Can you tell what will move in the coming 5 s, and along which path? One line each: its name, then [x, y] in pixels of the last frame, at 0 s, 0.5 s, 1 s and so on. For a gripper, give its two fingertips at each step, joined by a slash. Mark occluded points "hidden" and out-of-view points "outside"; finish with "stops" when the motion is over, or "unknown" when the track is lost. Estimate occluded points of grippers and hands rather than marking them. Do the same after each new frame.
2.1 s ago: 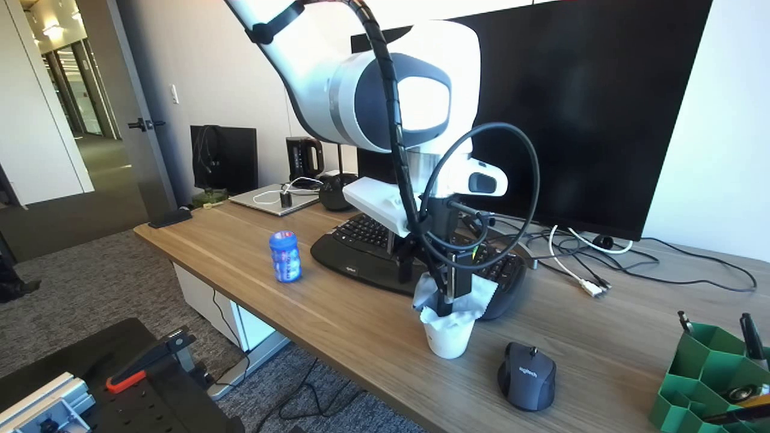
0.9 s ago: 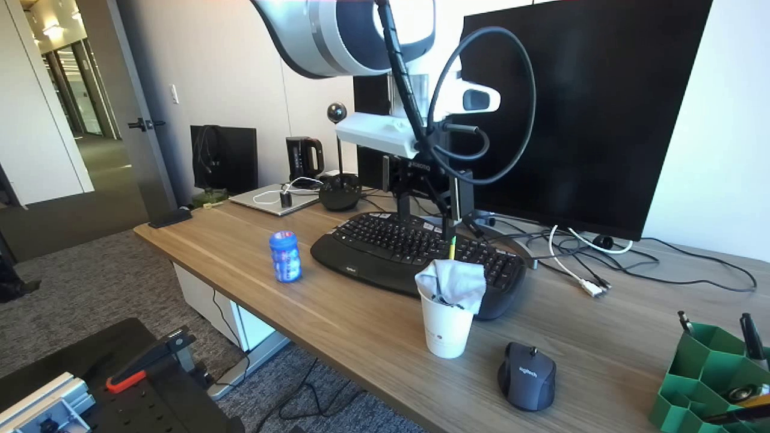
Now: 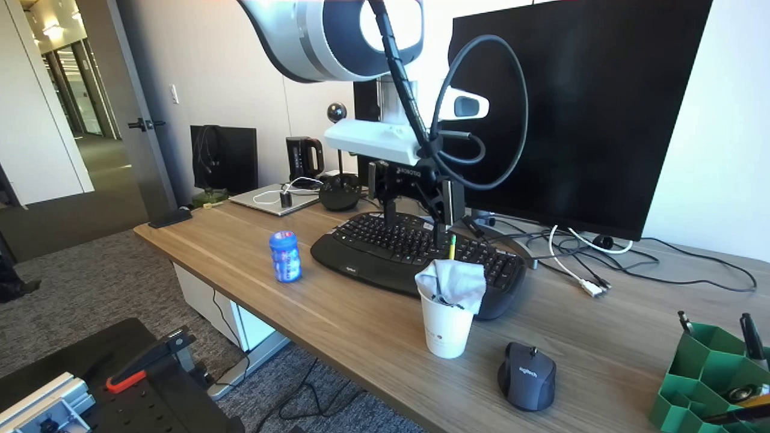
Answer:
gripper: [437, 243]/[392, 227] [433, 254]/[386, 238] [436, 263]/[388, 248] [432, 263]/[383, 250] [434, 269]/[384, 258] [439, 272]/[388, 263] [440, 276]/[388, 267] [438, 284]/[386, 275] [438, 293]/[386, 284] stops

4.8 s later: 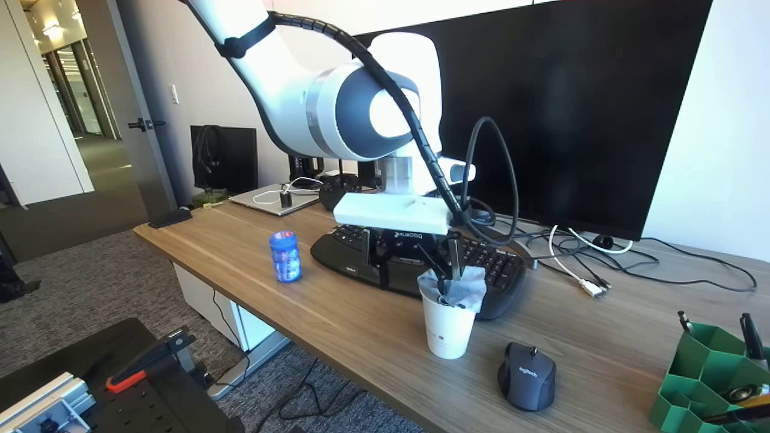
gripper: [440, 297]/[388, 288] [440, 304]/[387, 294] [440, 295]/[388, 286] [436, 259]/[386, 255] [435, 253]/[385, 249] [431, 255]/[380, 250] [423, 249]/[369, 244] [416, 255]/[361, 249] [415, 271]/[359, 261] [411, 290]/[354, 277] [410, 295]/[354, 280]

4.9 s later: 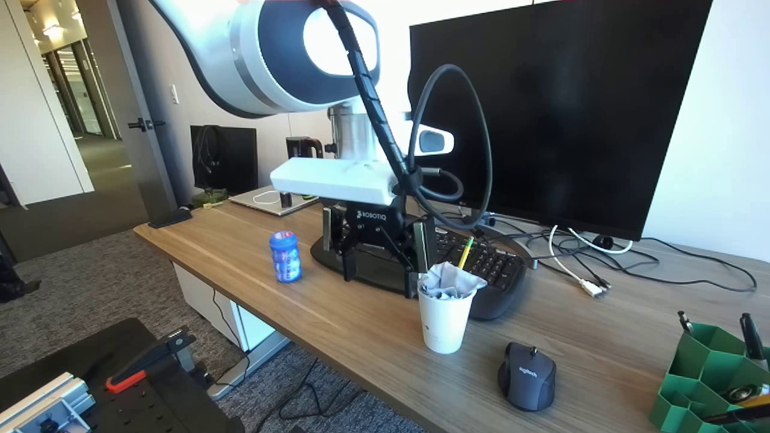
gripper: [409, 294]/[353, 280] [417, 293]/[362, 279] [422, 291]/[367, 279] [426, 292]/[372, 281] [427, 298]/[373, 286] [430, 298]/[376, 287] [431, 298]/[376, 288] [433, 293]/[379, 284] [434, 292]/[380, 283] [431, 286]/[379, 278] [429, 265]/[377, 259]

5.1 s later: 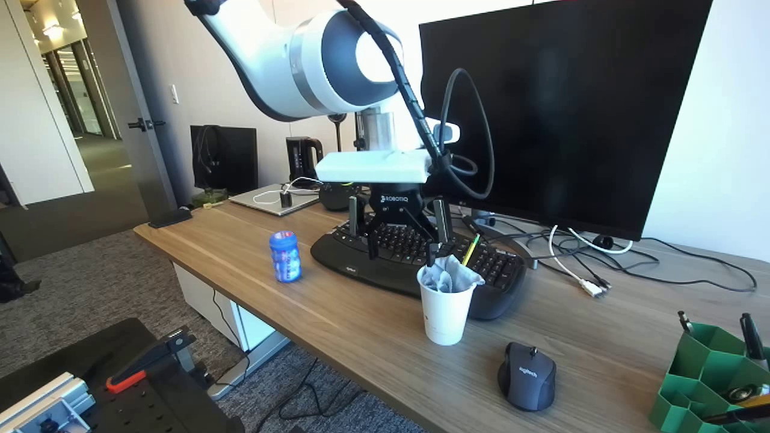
gripper: [429, 264]/[377, 258] [431, 265]/[378, 259] [432, 272]/[379, 265] [433, 285]/[381, 277] [435, 294]/[383, 285] [436, 291]/[384, 283] [433, 267]/[383, 261] [430, 260]/[381, 254] [429, 264]/[380, 258] [429, 273]/[380, 266] [428, 294]/[378, 286]

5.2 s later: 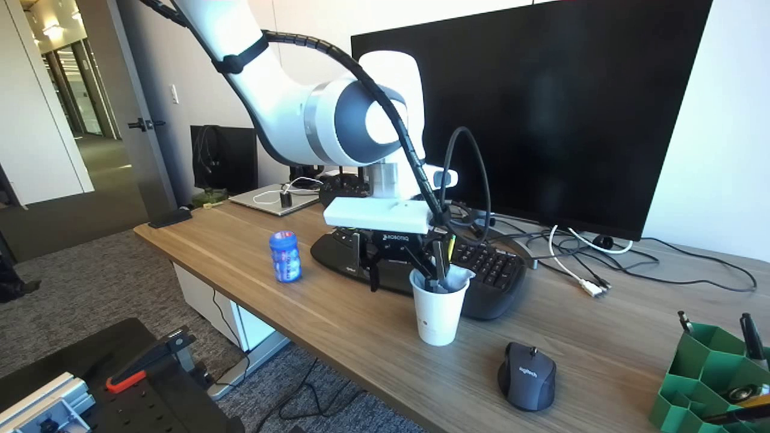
gripper: [427, 297]/[378, 290] [427, 300]/[377, 292] [428, 277]/[378, 273] [413, 237]/[364, 236] [389, 221]/[341, 220] [368, 225]/[326, 221] [357, 228]/[319, 222] stops

